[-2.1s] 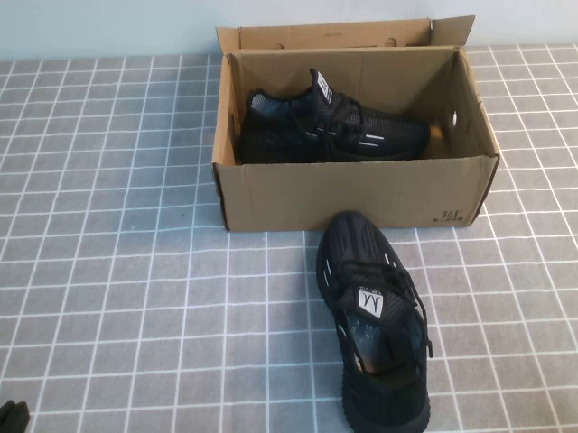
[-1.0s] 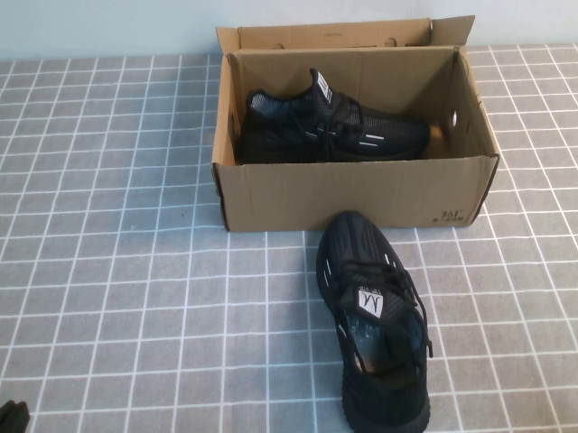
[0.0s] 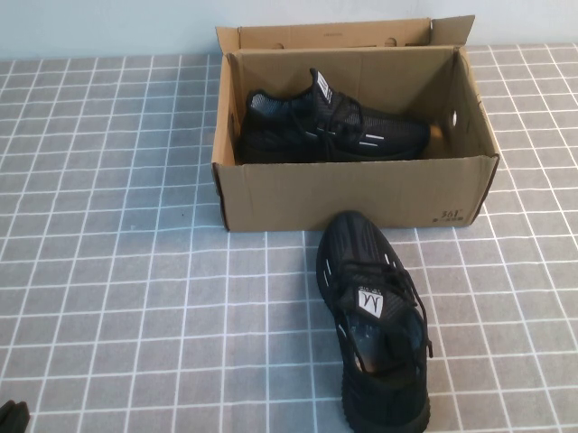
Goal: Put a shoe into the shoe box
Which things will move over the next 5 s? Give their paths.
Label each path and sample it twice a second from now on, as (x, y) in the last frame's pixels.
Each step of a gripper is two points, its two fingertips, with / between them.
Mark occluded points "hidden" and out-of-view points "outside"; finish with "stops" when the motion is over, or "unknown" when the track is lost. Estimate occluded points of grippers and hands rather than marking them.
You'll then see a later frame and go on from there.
black sneaker: (374, 323) (374, 323) (374, 323) (374, 323) (374, 323) (386, 315) (406, 303) (426, 290) (426, 313) (420, 314) (392, 296)
robot's left gripper: (16, 410)/(16, 410) (16, 410)/(16, 410) (16, 410)/(16, 410) (16, 410)/(16, 410) (16, 410)/(16, 410) (16, 410)/(16, 410) (16, 410)/(16, 410) (16, 410)/(16, 410) (14, 410)/(14, 410) outside (67, 335)/(67, 335)
robot's right gripper: outside (527, 275)/(527, 275) (390, 329)/(394, 313) (364, 329)/(365, 285) (374, 317)/(373, 275) (372, 312)/(371, 286) (389, 280)/(389, 277) (413, 212)/(414, 208) (407, 229)/(407, 225) (404, 239)/(405, 235) (381, 224)/(381, 220)

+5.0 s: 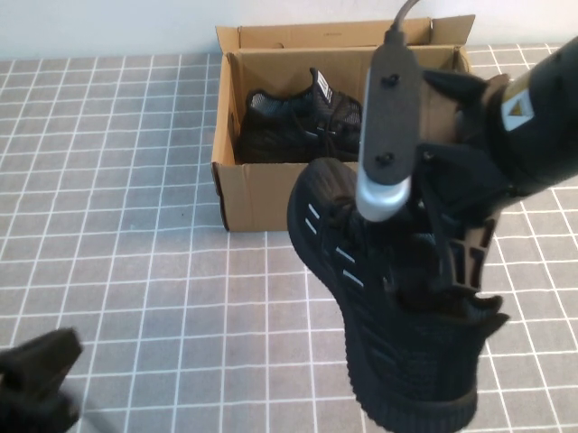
black sneaker: (392, 296) (417, 245) (437, 207) (442, 237) (448, 246) (458, 241) (467, 236) (449, 221) (419, 183) (395, 127) (373, 101)
robot's left gripper: (67, 335)/(67, 335) (203, 206)/(203, 206) (290, 153)/(290, 153) (319, 122)/(321, 127) (367, 139)/(369, 182) (388, 157)/(388, 197) (411, 191)/(410, 215) (405, 199)/(405, 202) (410, 103)/(411, 106) (378, 55)/(378, 57) (369, 82)/(369, 84)
robot's right gripper: (381, 224)/(381, 220) (411, 176)/(412, 173) (423, 139)/(424, 136) (416, 177)/(415, 173) (415, 177)/(414, 174) (411, 176)/(410, 173) (413, 181)/(412, 177) (421, 174)/(421, 139) (533, 86)/(537, 79) outside outside

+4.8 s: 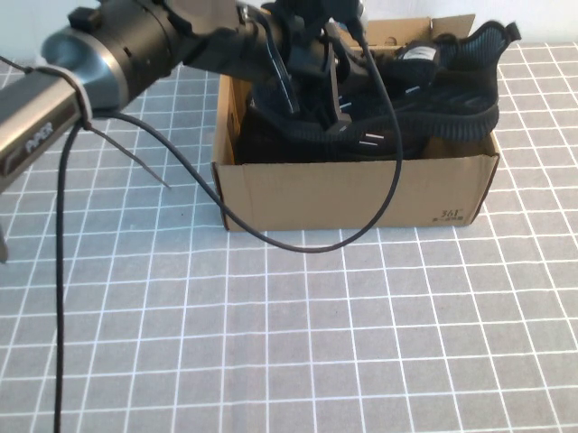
black sneaker: (381, 94) (362, 111) (361, 118) (364, 126) (362, 137) (361, 152) (357, 167) (348, 180) stops
cardboard shoe box: (354, 132) (354, 132) (354, 132) (354, 133) (353, 135) (355, 143) (357, 148) stops
black sneaker: (329, 129) hidden hidden hidden (330, 133) (332, 140) (334, 145) stops
robot's left gripper: (370, 70)/(371, 72) (343, 84)/(343, 86) (354, 99)/(354, 100) (355, 99)/(355, 101) (358, 118)/(359, 119) (359, 136)/(359, 138) (357, 152)/(361, 165) (356, 87)/(372, 119) (360, 14)/(360, 15) outside (65, 146)/(65, 147)

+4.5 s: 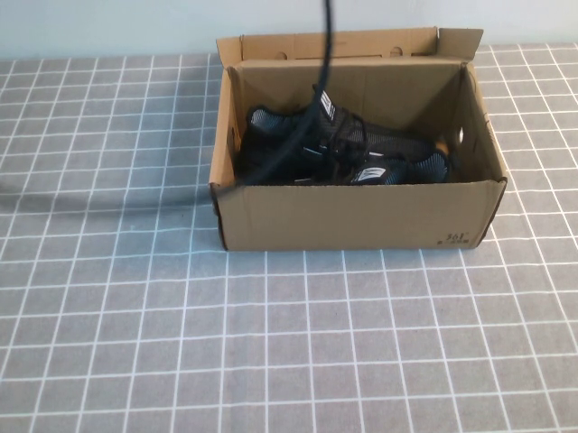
robot's left gripper: outside (65, 146)/(65, 147) outside (22, 346)/(22, 346) (25, 348)/(25, 348) (25, 348)/(25, 348) (25, 348)/(25, 348) (25, 348)/(25, 348) (25, 348)/(25, 348) outside outside

